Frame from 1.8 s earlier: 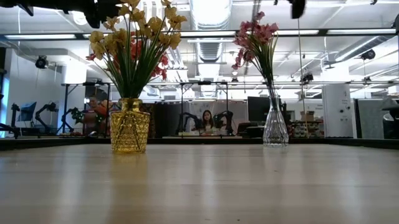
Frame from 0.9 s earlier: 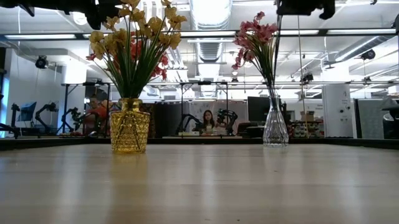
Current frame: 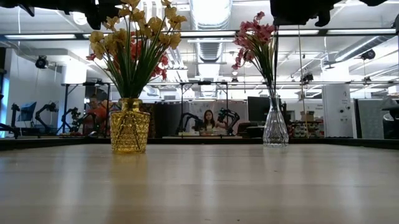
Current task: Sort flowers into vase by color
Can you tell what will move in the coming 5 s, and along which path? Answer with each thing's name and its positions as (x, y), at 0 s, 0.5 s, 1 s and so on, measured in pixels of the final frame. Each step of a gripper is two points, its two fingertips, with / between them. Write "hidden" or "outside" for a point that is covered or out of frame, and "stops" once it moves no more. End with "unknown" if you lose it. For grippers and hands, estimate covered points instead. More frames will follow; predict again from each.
robot's right gripper: (274, 24)/(274, 24) (273, 25)/(273, 25) (271, 29)/(271, 29) (271, 30)/(271, 30) (272, 35)/(272, 35) (273, 36)/(273, 36) (273, 38)/(273, 38) (273, 39)/(273, 39) (274, 40)/(274, 40) stops

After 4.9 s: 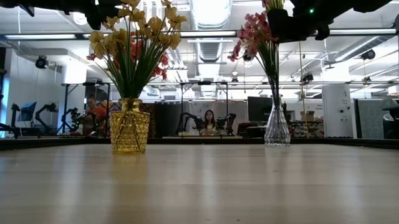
pink flower bunch: (276, 50) (276, 52) (277, 53) (278, 54) (279, 57) (280, 59) stops
robot's right gripper: (274, 43)/(274, 43) (274, 46)/(274, 46) (275, 49)/(275, 49) (276, 52)/(276, 52) (278, 57)/(278, 57) (279, 61)/(279, 61) (279, 62)/(279, 62) (278, 63)/(279, 63) (274, 63)/(282, 63) (274, 69)/(285, 67) (274, 67)/(285, 66)

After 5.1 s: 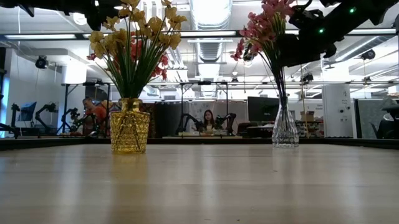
robot's left gripper: (129, 13)/(130, 4) (129, 13)/(130, 4) (129, 13)/(130, 4) (129, 13)/(130, 4) (130, 7)/outside outside outside (97, 15)/(84, 4) (93, 10)/outside (79, 30)/(59, 17) (73, 45)/(72, 44)
robot's right gripper: (275, 67)/(286, 66) (285, 69)/(296, 69) (286, 57)/(293, 58) (284, 62)/(292, 63) (294, 53)/(301, 55) (301, 30)/(300, 35) (315, 15)/(309, 23) (320, 25)/(312, 33) (319, 29)/(311, 37) (319, 32)/(311, 39) (319, 33)/(311, 41)

